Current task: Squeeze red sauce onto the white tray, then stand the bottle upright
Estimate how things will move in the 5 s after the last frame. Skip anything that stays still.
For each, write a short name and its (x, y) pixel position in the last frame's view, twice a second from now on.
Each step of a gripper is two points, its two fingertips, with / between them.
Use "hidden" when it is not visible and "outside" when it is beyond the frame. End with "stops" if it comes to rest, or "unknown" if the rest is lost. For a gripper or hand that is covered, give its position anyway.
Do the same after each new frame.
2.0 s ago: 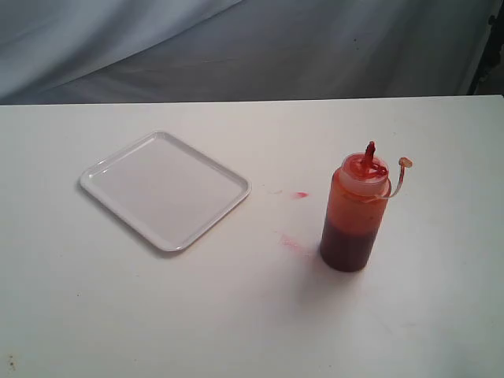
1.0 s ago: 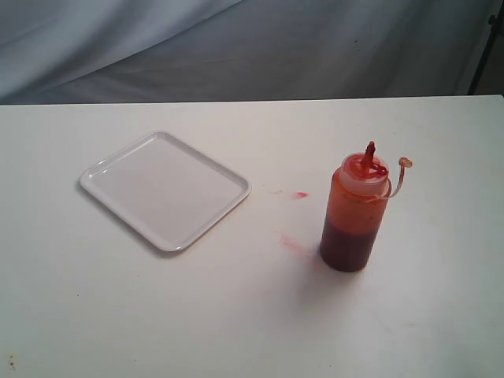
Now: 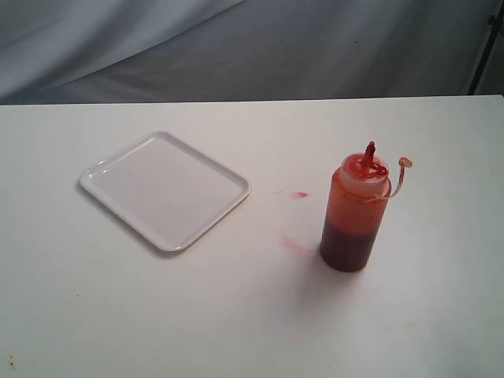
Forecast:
robot's left gripper: outside outside outside outside outside outside outside outside (194, 179)/(194, 180) (232, 184)/(257, 215) (239, 173)/(268, 217)

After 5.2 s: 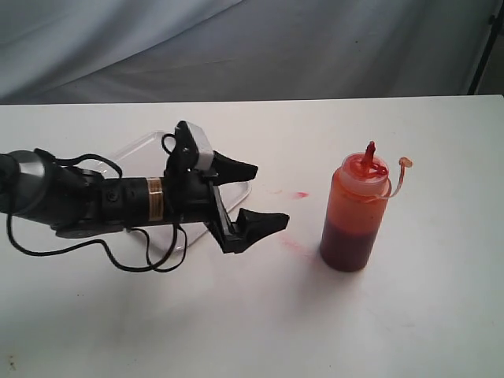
red sauce squeeze bottle: (354, 213) (354, 213) (354, 213) (354, 213) (354, 213) (354, 213) (380, 208) (371, 202) (299, 108) (178, 76) (98, 77)
robot's left gripper: (259, 177)/(287, 223) (283, 213)/(303, 264) (321, 218)/(334, 275) (340, 217)/(355, 274) (358, 215)/(372, 276) (357, 209)/(377, 267) (374, 220)/(391, 261) (372, 217)/(389, 258) (307, 144)/(317, 180) (101, 76)/(134, 105) (95, 118)/(127, 147)

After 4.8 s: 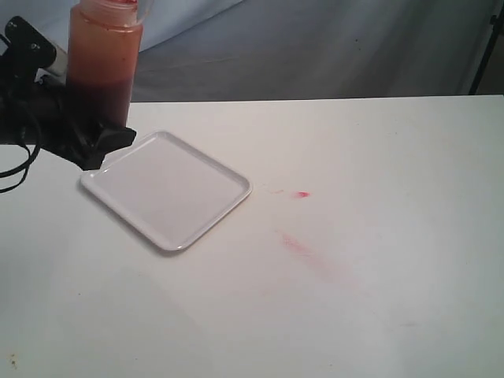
red sauce squeeze bottle: (101, 69) (93, 88) (86, 96) (93, 113) (97, 127) (93, 129) (101, 134) (94, 149) (89, 136) (94, 154) (96, 164)
robot's left gripper: (100, 107)/(132, 135) (84, 127)/(118, 156) (66, 129)/(102, 158) (83, 154)/(116, 183) (55, 143)/(88, 179) (31, 129)/(56, 172) (34, 108)/(52, 158) (35, 129)/(53, 178) (26, 111)/(48, 162) (38, 135)/(52, 188) (40, 142)/(52, 195)
robot's right gripper: outside outside (467, 13)/(467, 13) (358, 72)/(358, 72) (325, 107)/(325, 107) (282, 150)/(295, 122) (234, 158)/(247, 101) (173, 148)/(197, 93) (146, 169)/(163, 114) (141, 181)/(173, 108) (126, 190)/(160, 116)

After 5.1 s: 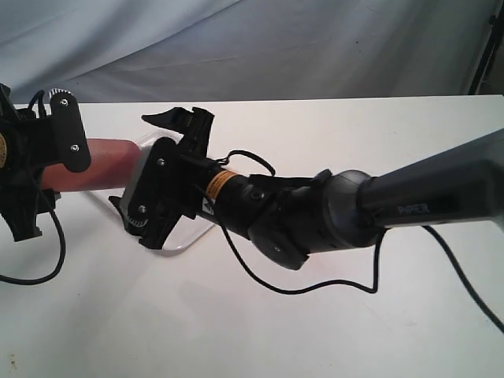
robot's left gripper: (40, 142)/(52, 195) (40, 142)/(51, 195) (44, 140)/(55, 193) (48, 140)/(59, 193) (50, 140)/(60, 193) stops
robot's right gripper: (119, 194)/(149, 121) (102, 199)/(124, 128) (84, 195)/(110, 124) (92, 196)/(117, 133) (99, 183)/(119, 137) (100, 181)/(121, 136) (98, 188)/(125, 124) (98, 189)/(126, 122) (97, 188)/(128, 123) (106, 188)/(126, 143) (105, 184)/(125, 140)

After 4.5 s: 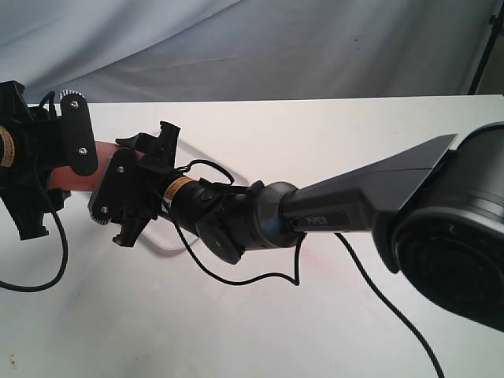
red sauce squeeze bottle: (102, 167) (101, 166) (100, 165) (98, 162) (100, 164) (101, 165) (87, 140) (73, 134) (57, 125) (49, 110) (59, 114)
robot's left gripper: (52, 138)/(62, 192) (52, 138)/(62, 192) (53, 138)/(62, 191) (52, 136)/(62, 190) (54, 135)/(65, 189) (53, 137)/(63, 191) (39, 115)/(56, 171) (15, 101)/(40, 160) outside/(21, 158) outside/(13, 148) outside/(32, 153)
robot's right gripper: (106, 188)/(126, 143) (105, 184)/(125, 140) (100, 189)/(128, 125) (118, 204)/(145, 139) (145, 219)/(164, 146) (185, 263)/(195, 188) (174, 286)/(193, 207) (166, 282)/(192, 205) (146, 289)/(200, 231) (211, 201)/(274, 179) (280, 209)/(349, 209)

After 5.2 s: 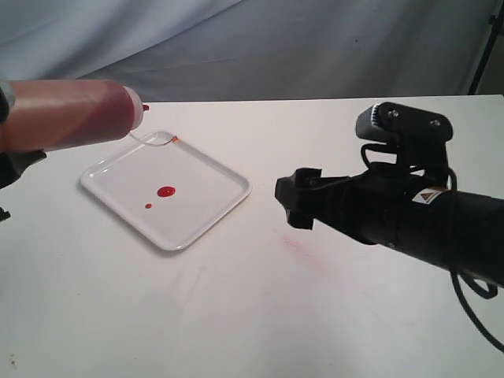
red sauce squeeze bottle: (63, 115) (63, 115) (63, 115) (63, 115) (63, 114) (63, 114) (60, 97) (58, 82) (57, 71) (57, 72) (65, 75)
robot's left gripper: outside/(32, 153) outside/(32, 153) outside/(32, 153) outside/(32, 153) outside/(32, 153) outside/(32, 153) outside/(34, 136) outside/(37, 133) outside/(36, 124) (1, 76)/(39, 143) (37, 109)/(79, 167)
robot's right gripper: (283, 186)/(352, 195) (209, 118)/(255, 164) (148, 193)/(166, 246) (103, 139)/(115, 191) (82, 92)/(87, 149) (94, 81)/(90, 141) (66, 48)/(65, 112) (84, 37)/(85, 98) (68, 14)/(78, 69) (44, 24)/(80, 54) (20, 67)/(75, 48)

